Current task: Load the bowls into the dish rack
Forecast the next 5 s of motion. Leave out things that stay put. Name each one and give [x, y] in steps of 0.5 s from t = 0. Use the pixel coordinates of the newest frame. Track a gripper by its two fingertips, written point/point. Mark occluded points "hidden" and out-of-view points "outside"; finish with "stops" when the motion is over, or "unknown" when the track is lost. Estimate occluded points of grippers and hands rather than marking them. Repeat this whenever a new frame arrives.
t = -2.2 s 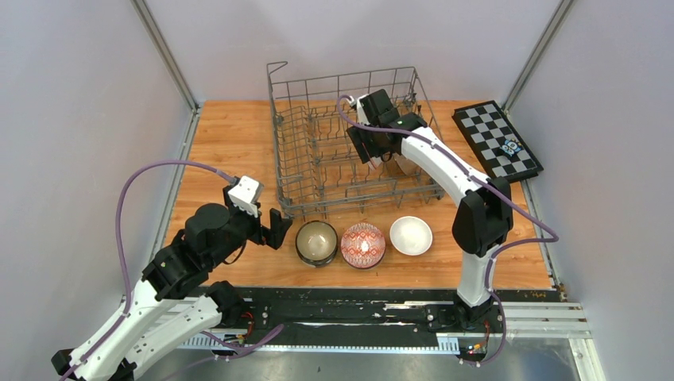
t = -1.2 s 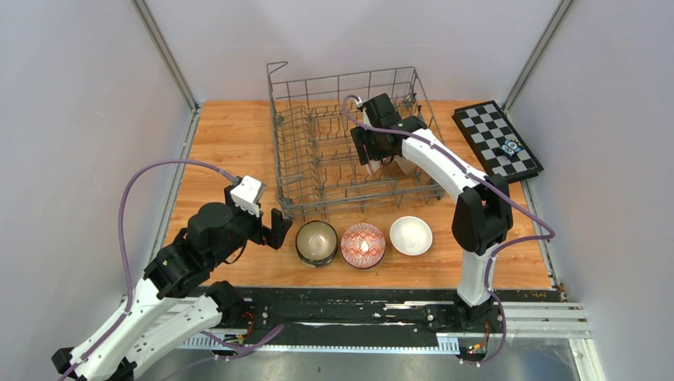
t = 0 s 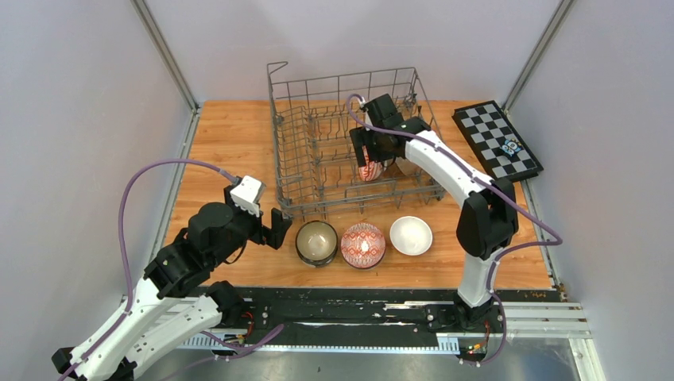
orange bowl with white inside: [411, 236] [411, 236] [411, 236] [411, 236] [411, 236] [411, 236] [409, 236] [405, 235] [402, 228] [399, 221] [379, 224]
robot's left gripper: [261, 205]/[291, 219] [260, 205]/[291, 219] [260, 204]/[290, 219] [260, 205]/[290, 219] [264, 209]/[294, 223] [265, 212]/[294, 226] [266, 213]/[295, 227] [266, 213]/[295, 227] [276, 218]/[303, 232] [294, 220]/[316, 235] [306, 223]/[330, 236]
robot's right gripper: [359, 164]/[382, 157] [368, 156]/[392, 150] [401, 178]/[425, 174] [417, 219]/[439, 219] [424, 239]/[442, 243] [421, 237]/[435, 241] [423, 241]/[431, 244] [425, 242]/[426, 242] [435, 234]/[435, 234] [428, 214]/[429, 214] [390, 214]/[390, 214]

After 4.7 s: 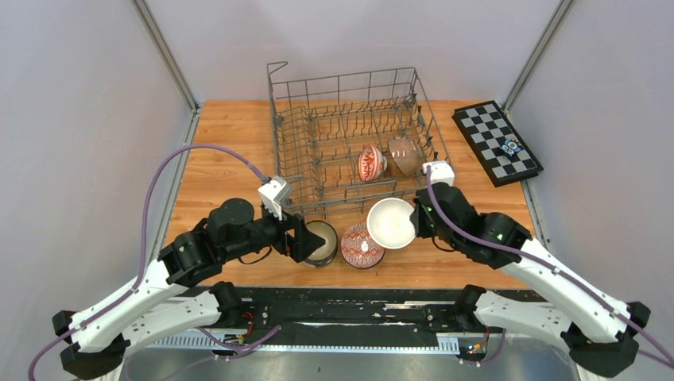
orange bowl with white inside: [392, 223] [373, 225] [353, 227] [334, 228] [332, 227] [330, 226] [328, 225] [329, 222] stops
robot's left gripper: [302, 223]/[324, 239] [304, 220]/[329, 230] [305, 220]/[327, 226] [312, 222]/[324, 226] [319, 223]/[320, 223] [318, 224]/[319, 224] [318, 216]/[318, 216] [323, 212]/[323, 213] stops
robot's right gripper: [413, 216]/[414, 216] [382, 215]/[382, 215] [360, 215]/[361, 214] [355, 214]/[356, 214] [352, 216]/[352, 215] [346, 225]/[372, 211] [344, 241]/[371, 220] [334, 238]/[358, 218] [324, 240]/[345, 220] [324, 236]/[342, 218] [325, 232]/[340, 218]

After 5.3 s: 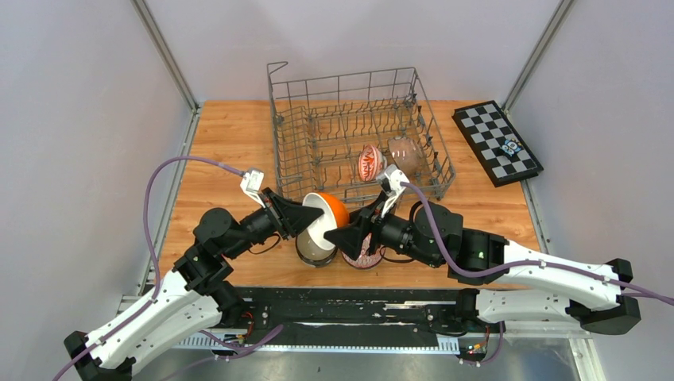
orange bowl with white inside: [326, 219] [335, 206] [341, 185] [347, 158] [346, 150] [344, 153] [343, 159] [342, 162] stops
robot's left gripper: [319, 206]/[322, 209] [307, 206]/[322, 212] [271, 197]/[296, 204] [243, 202]/[274, 211] [243, 208]/[274, 218] stops
robot's right gripper: [325, 233]/[340, 218] [329, 223]/[347, 208] [338, 195]/[360, 181] [344, 165]/[367, 155] [334, 156]/[355, 148] [334, 154]/[354, 146] [332, 162]/[351, 154] [331, 166]/[349, 158] [331, 167]/[350, 160] stops

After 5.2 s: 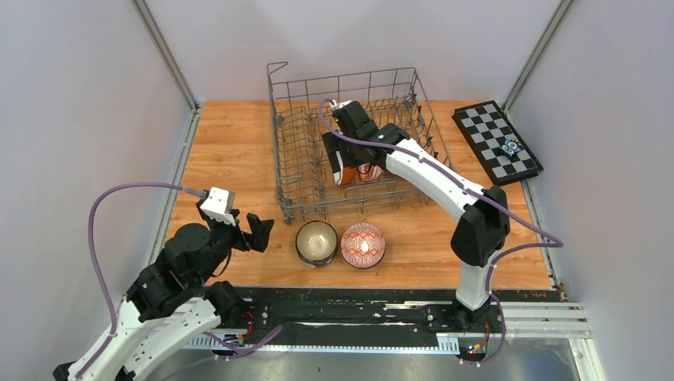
blue zigzag bowl with red patterned inside: [362, 244] [362, 244] [362, 244] [362, 244] [362, 244] [362, 244] [362, 244] [360, 243] [352, 238] [343, 240] [337, 241]
robot's left gripper: [240, 210]/[272, 219] [242, 210]/[274, 219] [250, 211]/[281, 222] [267, 220]/[295, 232] [269, 224]/[296, 236] [270, 225]/[296, 237] [270, 226]/[297, 237] [277, 229]/[302, 240] [296, 234]/[318, 247] [304, 231]/[328, 241] [310, 229]/[327, 233]
robot's right gripper: [334, 166]/[358, 158] [359, 166]/[385, 159] [393, 190]/[415, 184] [390, 228]/[403, 223] [378, 233]/[387, 230] [376, 236]/[382, 234] [379, 235]/[379, 235] [379, 232]/[379, 232] [371, 223]/[371, 223] [362, 223]/[362, 223] [355, 224]/[355, 224]

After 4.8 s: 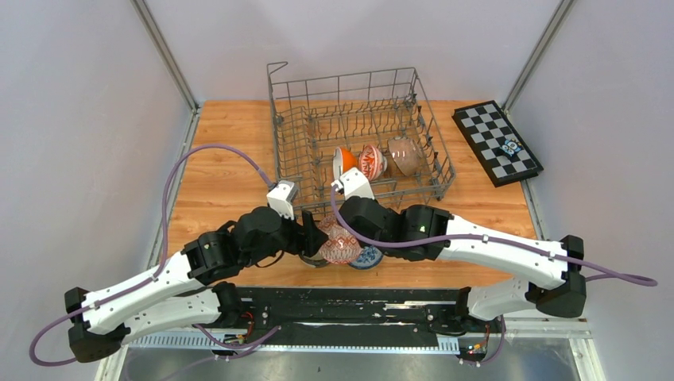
blue zigzag bowl with red patterned inside: [338, 241] [335, 240] [334, 240] [332, 237] [332, 236] [333, 235] [334, 235] [333, 234] [333, 232] [332, 228] [332, 223]
robot's left gripper: [306, 228]/[327, 235] [316, 230]/[325, 232] [321, 232]/[322, 232] [319, 230]/[319, 230] [318, 226]/[319, 226] [323, 224]/[323, 224] [323, 223]/[324, 224] [324, 222]/[324, 222] stops
robot's right gripper: [358, 223]/[358, 223] [354, 223]/[354, 223] [352, 222]/[352, 222] [347, 224]/[366, 212] [345, 240]/[372, 218] [336, 248]/[358, 223] [333, 253]/[353, 228] [336, 253]/[353, 229] [334, 253]/[350, 230] [334, 247]/[347, 229] [333, 246]/[346, 229]

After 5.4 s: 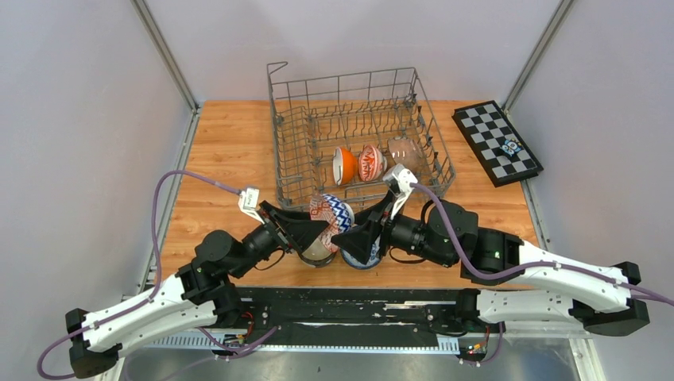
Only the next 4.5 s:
blue zigzag bowl with red patterned inside: [332, 219] [347, 180] [371, 136] [392, 108] hidden hidden hidden [402, 106] stops
robot's left gripper: [317, 213]/[327, 220] [290, 200]/[308, 208] [262, 201]/[287, 211] [256, 208]/[283, 223] [264, 211]/[291, 229] stops
robot's right gripper: [333, 236]/[347, 219] [334, 199]/[354, 185] [359, 145]/[380, 139] [382, 108]/[403, 105] [395, 86]/[415, 83] [395, 94]/[413, 86] [395, 105]/[411, 95] [393, 110]/[409, 101] stops

